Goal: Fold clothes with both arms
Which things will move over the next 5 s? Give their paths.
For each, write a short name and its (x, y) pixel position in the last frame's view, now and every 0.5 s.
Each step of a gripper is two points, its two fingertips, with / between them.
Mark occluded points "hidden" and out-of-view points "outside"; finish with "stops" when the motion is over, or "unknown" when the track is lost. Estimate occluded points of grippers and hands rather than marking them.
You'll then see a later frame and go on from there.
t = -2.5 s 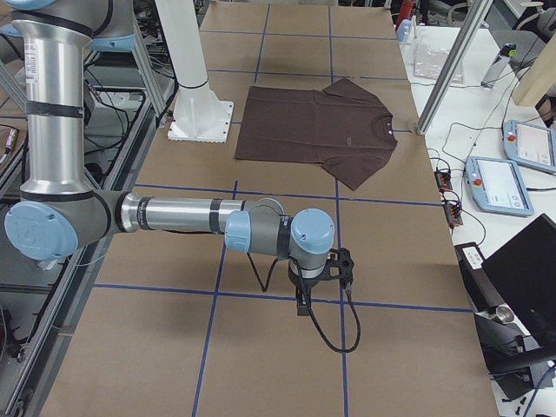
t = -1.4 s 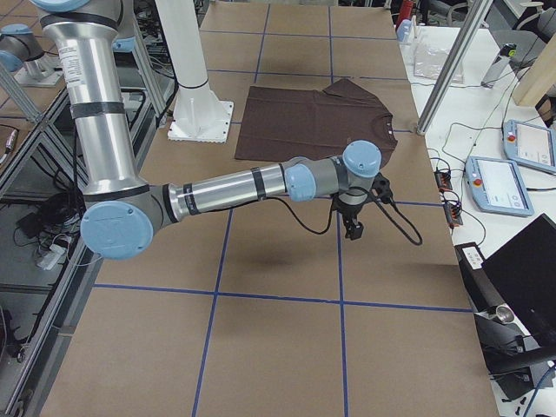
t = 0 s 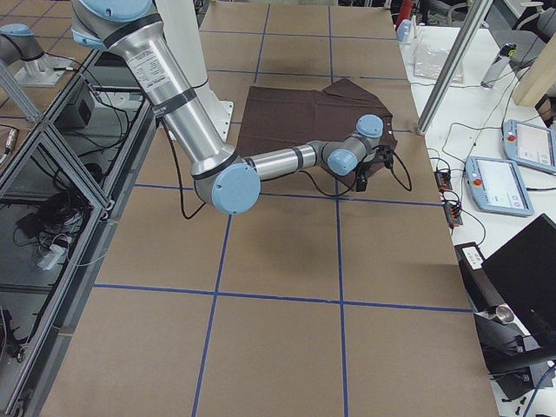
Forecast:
robot's left gripper: outside outside outside outside outside outside outside outside outside (358, 3)/(356, 10) (354, 40)/(357, 46)
robot's right gripper: (353, 172)/(356, 191) (350, 175)/(353, 193) (351, 176)/(354, 193) (352, 179)/(354, 194) (352, 181)/(354, 189) (356, 171)/(356, 172) (359, 140)/(359, 140) (355, 131)/(355, 131) (353, 129)/(355, 133) (355, 121)/(359, 136) (356, 125)/(359, 143)

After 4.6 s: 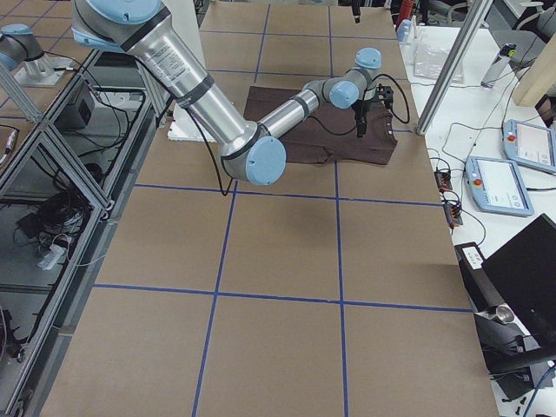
robot's left gripper: (358, 15)/(357, 21) (351, 48)/(355, 56) (347, 67)/(352, 75) (344, 74)/(349, 82) (342, 77)/(347, 85) (343, 78)/(346, 85) (344, 80)/(346, 84) (346, 82)/(347, 82) (356, 83)/(356, 83) (359, 100)/(359, 100) (353, 99)/(358, 105)
robot's right gripper: (357, 120)/(359, 137) (354, 129)/(357, 147) (351, 134)/(355, 152) (351, 134)/(354, 152) (350, 135)/(354, 153) (350, 135)/(354, 153) (350, 135)/(354, 153) (350, 136)/(353, 154) (348, 138)/(352, 157) (348, 141)/(351, 159) (345, 147)/(349, 165)

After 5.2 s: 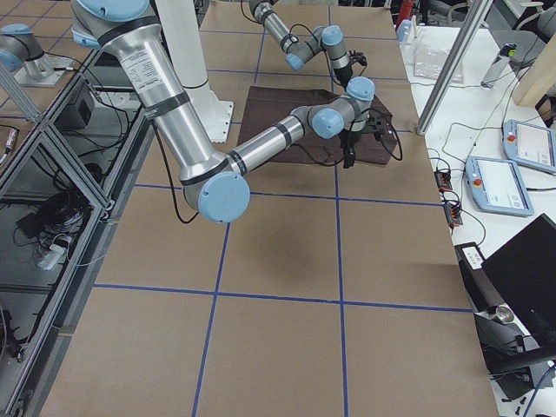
robot's left gripper: (347, 95)/(354, 102) (332, 78)/(334, 87) (321, 66)/(322, 74) (320, 65)/(322, 73) (320, 64)/(322, 72) (320, 64)/(322, 72) (320, 64)/(322, 72) (312, 65)/(316, 72) (275, 74)/(280, 81) (255, 82)/(261, 90) (251, 84)/(257, 92)
robot's right gripper: (342, 148)/(345, 167) (304, 146)/(303, 164) (260, 144)/(255, 160) (244, 146)/(239, 161) (240, 150)/(235, 164) (238, 153)/(235, 162) (237, 157)/(237, 158) (238, 149)/(238, 149) (241, 142)/(240, 143) stops

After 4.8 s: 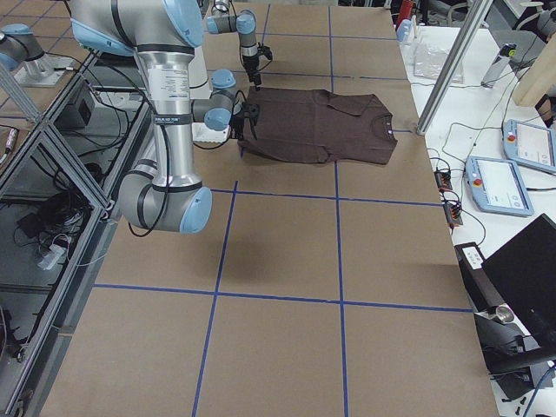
dark brown T-shirt: (316, 126) (316, 126) (316, 126) (316, 126) (313, 124) (309, 122) (289, 118) (295, 118) (300, 119) (305, 119) (310, 119)
robot's left gripper: (252, 84)/(258, 92) (251, 84)/(257, 92) (251, 85)/(256, 92) (252, 89)/(253, 90) (252, 89)/(252, 89) (246, 79)/(246, 79) (224, 68)/(224, 68) (223, 63)/(223, 64) (246, 60)/(246, 61) (280, 62)/(281, 62) (309, 64)/(309, 65)
robot's right gripper: (242, 139)/(241, 140) (243, 138)/(243, 139) (243, 138)/(243, 138) (244, 138)/(244, 138) (245, 138)/(245, 138) (242, 134)/(242, 134) (219, 129)/(219, 130) (226, 126)/(226, 126) (263, 127)/(263, 127) (295, 129)/(295, 129) (321, 133)/(321, 133)

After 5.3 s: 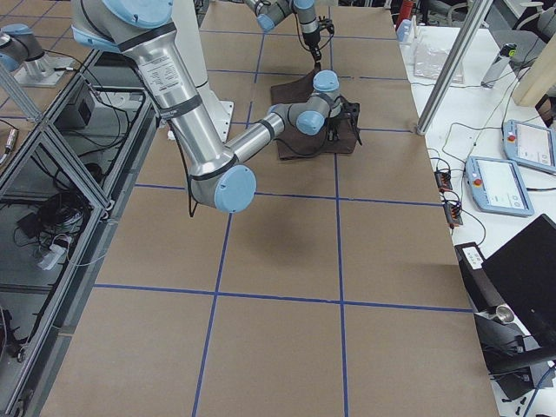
robot's left gripper: (317, 67)/(317, 67) (327, 73)/(327, 73) (330, 74)/(330, 74) (330, 75)/(331, 75) (331, 76)/(332, 76) (331, 76)/(332, 77) (329, 70)/(335, 79) stops
robot's right gripper: (335, 139)/(335, 140) (348, 143)/(348, 143) (352, 139)/(352, 140) (356, 141)/(356, 142) (357, 139)/(357, 139) (356, 138)/(356, 140) (348, 130)/(345, 147) (315, 141)/(312, 159) (300, 146)/(298, 162) (294, 147)/(292, 161) (292, 154)/(292, 157)

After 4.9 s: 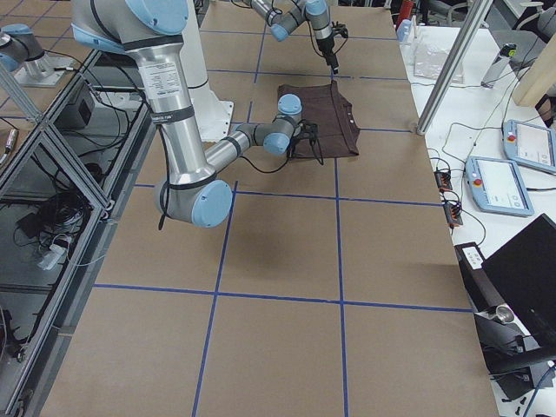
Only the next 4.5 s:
dark brown T-shirt: (319, 122) (316, 124) (307, 131) (288, 143) (278, 148) stops
robot's left gripper: (329, 67)/(335, 75) (329, 66)/(335, 74) (329, 65)/(335, 73) (329, 66)/(335, 73) (317, 73)/(324, 79) (278, 95)/(287, 102) (263, 100)/(273, 107) (259, 101)/(269, 108) stops
robot's right gripper: (292, 153)/(292, 157) (290, 156)/(290, 157) (270, 162)/(270, 162) (232, 169)/(232, 169) (226, 160)/(225, 169) (260, 135)/(258, 155) (270, 128)/(268, 149) stops

